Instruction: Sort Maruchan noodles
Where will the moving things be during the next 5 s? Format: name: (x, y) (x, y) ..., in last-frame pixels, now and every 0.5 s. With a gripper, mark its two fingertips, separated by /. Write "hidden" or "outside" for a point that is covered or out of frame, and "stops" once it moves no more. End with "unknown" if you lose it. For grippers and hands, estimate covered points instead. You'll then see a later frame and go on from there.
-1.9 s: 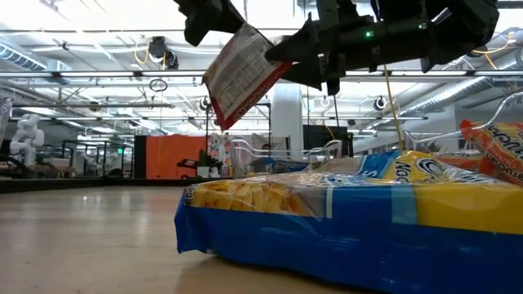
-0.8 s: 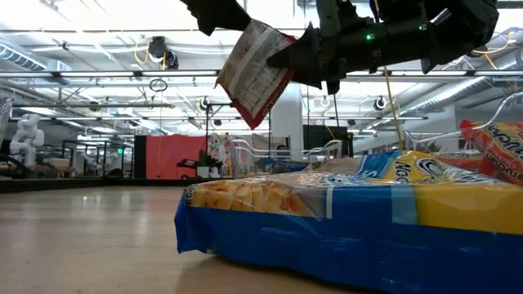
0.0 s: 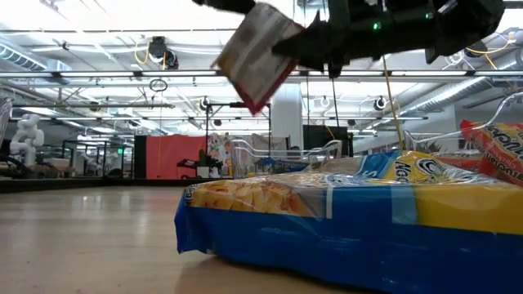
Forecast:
red Maruchan ramen packet: (260, 57) (273, 24) (272, 18) (273, 24) (272, 16) (272, 16) (254, 9) (155, 3) hidden hidden hidden
robot's left gripper: (255, 10)/(262, 13) outside outside (262, 6)/outside (272, 9)/outside (273, 3)/outside (261, 8)/outside outside outside outside outside
robot's right gripper: (278, 50)/(281, 55) (297, 12)/(296, 20) (300, 4)/(298, 12) (300, 9)/(298, 15) (300, 3)/(298, 10) (299, 5)/(298, 12) outside outside outside outside outside/(337, 1)

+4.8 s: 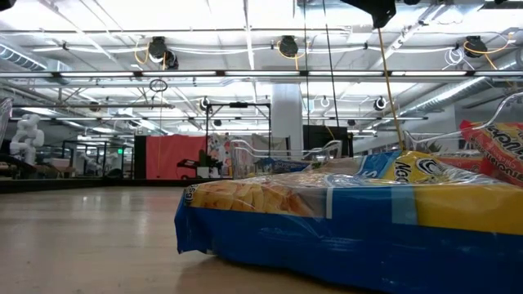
blue and yellow ramen packet: (376, 222) (376, 222) (376, 222) (376, 222) (376, 222) (375, 218) (373, 212) (372, 206) (297, 142) (299, 153) (320, 183)
robot's left gripper: outside outside outside outside outside outside outside (179, 7)/outside (213, 26)/(214, 2) (256, 42)/(264, 25) (252, 62)/(259, 45)
robot's right gripper: outside outside/(336, 8) (339, 21)/(333, 45) (355, 40)/(339, 74) (403, 81)/(385, 118) (406, 165)/(394, 184) (403, 169)/(396, 176) (344, 163)/(344, 163) (301, 90)/(301, 90) (298, 66)/(298, 66) (335, 101)/(334, 102)

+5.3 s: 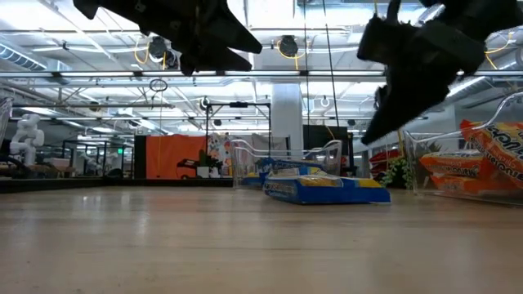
blue and yellow ramen packet: (324, 189) (324, 189) (324, 189) (315, 187) (304, 179) (309, 163) (347, 136) (347, 132) (347, 127) (349, 126) (337, 112)
robot's left gripper: (252, 66)/(260, 49) (252, 72)/(262, 56) (252, 73)/(262, 57) (248, 79)/(258, 64) (248, 79)/(258, 64) (258, 64)/(264, 44) (290, 30)/(294, 5) (321, 76)/(325, 65) (334, 104)/(343, 89) (339, 116)/(341, 103) (335, 115)/(336, 108)
robot's right gripper: (370, 133)/(367, 137) (387, 160)/(380, 164) (381, 195)/(375, 193) (367, 188)/(366, 188) (361, 169)/(361, 169) (363, 130)/(363, 130) (359, 81)/(359, 81) (348, 69)/(348, 69) (350, 69)/(350, 69) (352, 68)/(352, 68) (350, 59)/(350, 59)

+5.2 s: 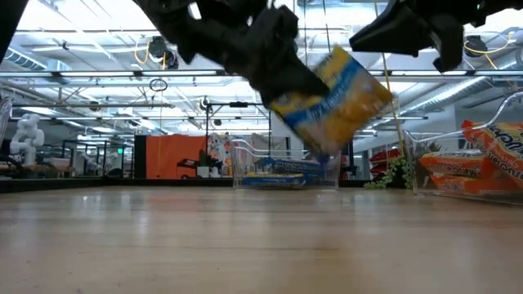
blue and yellow ramen packet: (331, 105) (291, 54) (288, 68) (299, 104) (299, 130) (310, 151) (317, 158) stops
blue and yellow ramen packet: (291, 167) (291, 167) (291, 167) (291, 167) (291, 167) (299, 168) (304, 169) stops
robot's left gripper: (325, 100)/(326, 92) (284, 49)/(287, 44) (280, 65)/(286, 62) (295, 101)/(301, 96) (298, 123)/(305, 117) (296, 137)/(309, 122) (284, 114)/(298, 102) (291, 57)/(300, 43) (258, 30)/(259, 25) (197, 37)/(196, 32) (159, 53)/(156, 49)
robot's right gripper: (354, 46)/(353, 42) (368, 20)/(369, 15) (380, 30)/(379, 28) (388, 44)/(388, 44) (390, 48)/(390, 48) (387, 29)/(386, 29) (387, 30)/(386, 29) (386, 30)/(385, 30) (394, 19)/(394, 19) (390, 38)/(390, 38) (406, 62)/(406, 62)

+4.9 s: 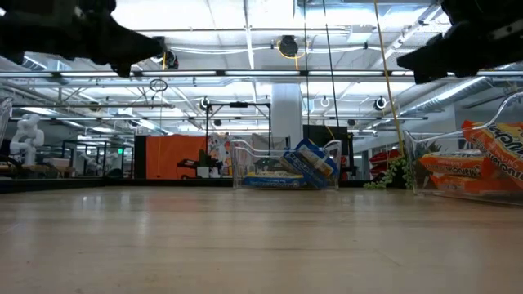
robot's left gripper: (164, 49)/(161, 45) (150, 68)/(147, 64) (149, 80)/(146, 77) (146, 73)/(142, 70) (133, 55)/(132, 54) (134, 82)/(134, 81) (129, 76)/(129, 76) (125, 72)/(125, 72) stops
robot's right gripper: (400, 58)/(400, 58) (417, 81)/(417, 81) (406, 90)/(406, 90) (405, 94)/(405, 94) (405, 85)/(405, 85) (406, 87)/(406, 87) (406, 85)/(406, 85) (406, 85)/(406, 85) (407, 89)/(407, 89) (412, 76)/(412, 76) (416, 70)/(416, 70)

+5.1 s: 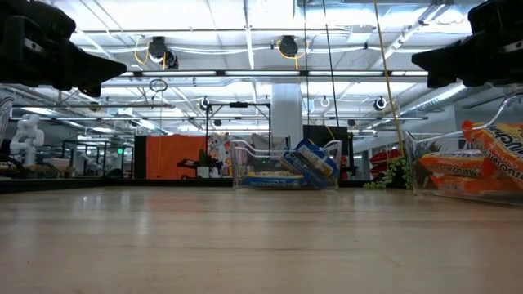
robot's left gripper: (125, 71)/(125, 71) (125, 68)/(125, 68) (117, 56)/(117, 56) (111, 61)/(110, 60) stops

